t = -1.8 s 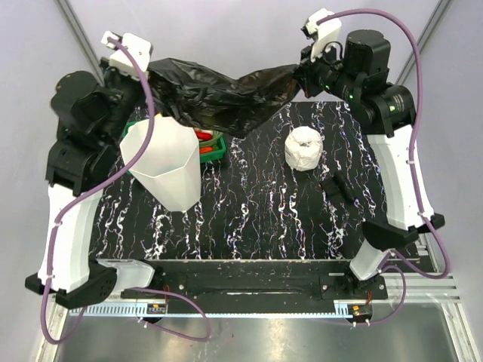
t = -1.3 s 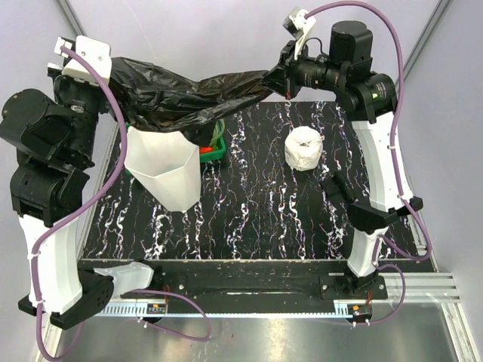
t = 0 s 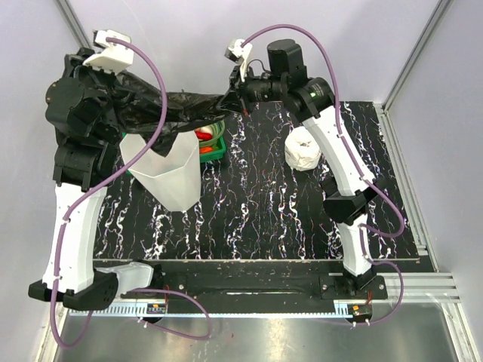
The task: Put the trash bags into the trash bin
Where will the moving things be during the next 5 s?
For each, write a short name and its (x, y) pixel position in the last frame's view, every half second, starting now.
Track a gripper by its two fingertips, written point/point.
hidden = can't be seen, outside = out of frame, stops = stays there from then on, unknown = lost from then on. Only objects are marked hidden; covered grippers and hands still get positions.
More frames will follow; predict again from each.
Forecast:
black trash bag: (162, 112) (179, 134) (172, 137) (172, 145) (172, 146) (174, 146) (169, 149) (167, 149) (164, 150) stops
robot's left gripper: (67, 58)/(67, 58) (105, 100)/(105, 100) (84, 109)/(84, 109) (93, 134)/(94, 134) (94, 145)/(99, 146) (86, 144)/(114, 152) (80, 143)/(114, 151) (96, 148)/(96, 148) (101, 146)/(101, 146) (103, 149)/(103, 149) (104, 150)/(104, 150)
robot's right gripper: (218, 106)/(218, 106) (218, 110)/(218, 110) (219, 116)/(219, 116) (227, 140)/(227, 140) (224, 144)/(231, 137) (215, 153)/(226, 135) (216, 183)/(226, 161) (223, 174)/(233, 150) (212, 169)/(218, 142) (206, 187)/(208, 163) (206, 178)/(208, 154)

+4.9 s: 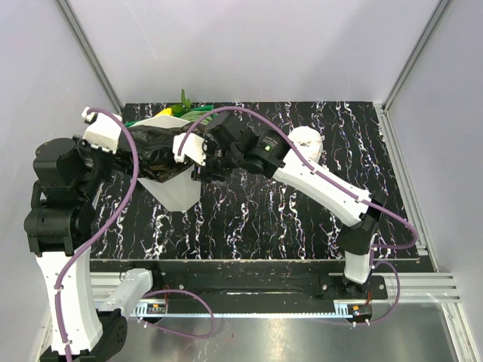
black trash bag: (163, 152) (163, 153) (162, 153) (161, 153) (161, 155) (167, 160) (169, 159) (171, 159) stops
robot's left gripper: (104, 150)/(104, 150) (106, 150)/(106, 150) (107, 151)/(107, 151) (99, 151)/(99, 151) (87, 147)/(90, 147) (93, 165)/(98, 166) (73, 168)/(90, 171) (78, 153)/(104, 158) (85, 144)/(117, 150) (89, 142)/(120, 145) (86, 137)/(119, 138)
robot's right gripper: (206, 178)/(208, 154) (203, 171)/(206, 147) (202, 168)/(204, 154) (204, 170)/(204, 170) (206, 183)/(206, 183) (208, 191)/(208, 191) (208, 185)/(208, 185) (206, 186)/(208, 174) (202, 181)/(208, 157) (200, 159)/(209, 134) (199, 153)/(209, 129)

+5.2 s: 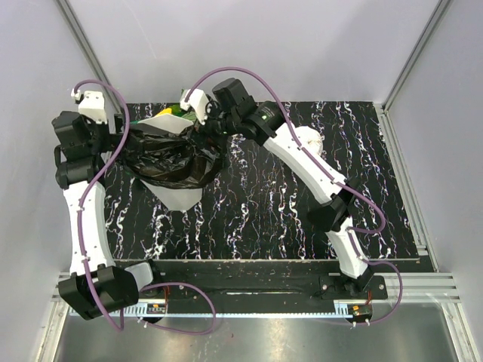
robot's left gripper: (85, 134)/(117, 134) (82, 130)/(115, 130) (79, 129)/(112, 127) (78, 132)/(110, 129) (82, 136)/(113, 133) (83, 135)/(114, 132) (84, 134)/(114, 129) (85, 138)/(114, 133) (92, 156)/(121, 153) stops
robot's right gripper: (196, 153)/(207, 128) (196, 151)/(206, 128) (197, 141)/(211, 121) (195, 138)/(208, 121) (195, 131)/(203, 122) (196, 120)/(198, 117) (195, 119)/(196, 119) (197, 123)/(197, 123) (202, 136)/(202, 136) (208, 140)/(217, 133) (231, 131)/(247, 113)

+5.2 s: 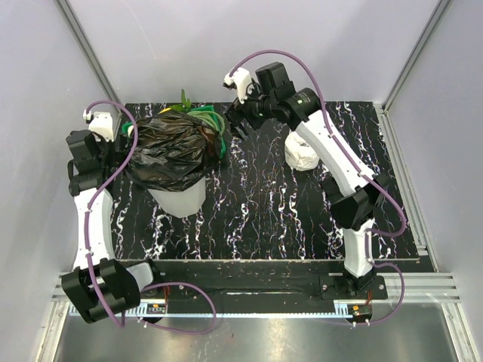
white trash bin: (171, 166) (171, 166) (171, 166) (171, 166) (171, 166) (171, 167) (172, 168) (173, 169) (173, 169) (174, 168) (182, 166)
robot's left gripper: (89, 153)/(120, 153) (91, 153)/(121, 153) (93, 156)/(122, 156) (112, 168)/(112, 168) (114, 175)/(114, 175) (116, 183)/(116, 183) (105, 183)/(109, 183) (90, 166)/(120, 166) (88, 159)/(119, 157) (105, 166)/(132, 163) (123, 165)/(149, 165)
robot's right gripper: (231, 133)/(246, 113) (213, 135)/(224, 117) (212, 135)/(215, 131) (217, 146)/(217, 146) (215, 153)/(216, 153) (217, 158)/(217, 158) (215, 164)/(216, 162) (213, 156)/(224, 141) (225, 148)/(238, 130) (219, 167)/(229, 149) (210, 179)/(219, 159)

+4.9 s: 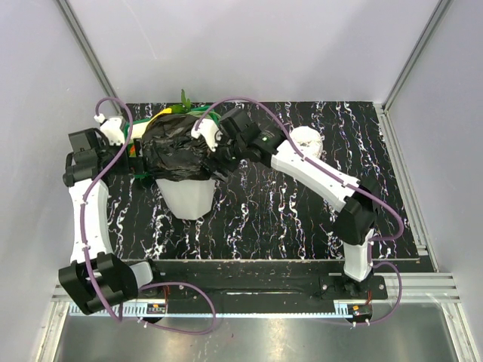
black trash bag: (181, 149) (184, 153) (189, 156) (191, 157) (195, 160) (196, 162) stops
white trash bin: (182, 166) (184, 167) (190, 167) (192, 166) (196, 167) stops
robot's left gripper: (122, 164)/(148, 165) (125, 177)/(151, 178) (109, 168)/(138, 170) (126, 154)/(152, 154) (143, 134)/(168, 138) (166, 111)/(190, 117) (153, 98)/(178, 102) (120, 108)/(149, 112) (135, 162)/(154, 159) (140, 159)/(154, 156) (150, 163)/(155, 161)
robot's right gripper: (212, 177)/(221, 158) (215, 189)/(223, 168) (218, 183)/(227, 158) (215, 182)/(222, 157) (213, 197)/(219, 172) (200, 212)/(203, 186) (199, 205)/(203, 178) (206, 210)/(210, 184) (233, 130)/(248, 117) (237, 127)/(249, 121) (234, 132)/(242, 129)

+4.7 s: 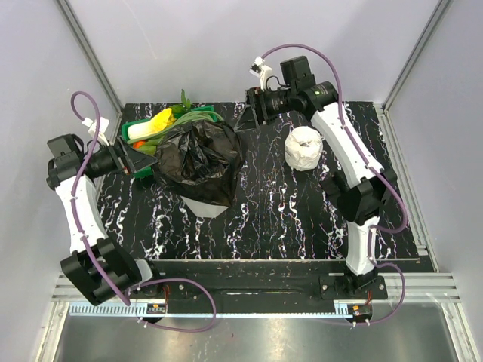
robot's left gripper: (145, 162)/(156, 159) (153, 162)/(154, 162) (154, 162)/(154, 162) (153, 162)/(153, 162) (150, 163)/(150, 163) (148, 171)/(148, 171) (153, 178)/(153, 178) (154, 186)/(154, 186) (152, 189)/(152, 189) (150, 192)/(150, 192) (150, 194)/(150, 194)
robot's right gripper: (235, 130)/(245, 125) (235, 132)/(241, 129) (233, 136)/(239, 133) (237, 141)/(243, 137) (242, 143)/(243, 143) (247, 155)/(247, 155) (247, 164)/(247, 164) (251, 164)/(251, 164) (256, 167)/(256, 167) (263, 168)/(263, 168) (266, 166)/(266, 166)

